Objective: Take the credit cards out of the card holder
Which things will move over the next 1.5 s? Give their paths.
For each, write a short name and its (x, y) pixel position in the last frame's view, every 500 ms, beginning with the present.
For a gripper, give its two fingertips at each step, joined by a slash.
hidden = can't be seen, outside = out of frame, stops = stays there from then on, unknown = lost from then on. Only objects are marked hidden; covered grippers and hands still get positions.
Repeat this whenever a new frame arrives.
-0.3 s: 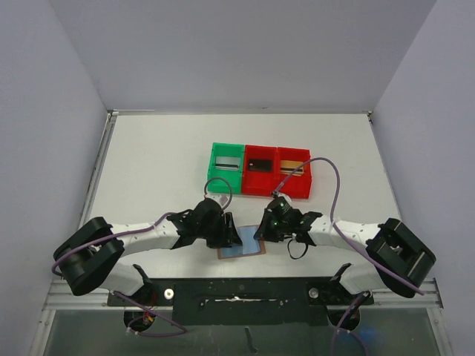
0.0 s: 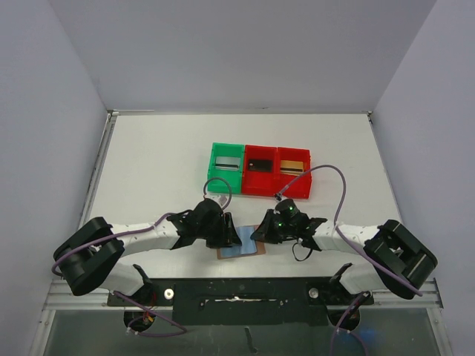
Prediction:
robot's left gripper: (233, 245)/(241, 243) (233, 244)/(240, 243) (228, 242)/(238, 240) (191, 199)/(210, 193)
robot's right gripper: (251, 238)/(251, 238) (242, 234)/(242, 234) (255, 228)/(263, 232) (294, 174)/(318, 182)

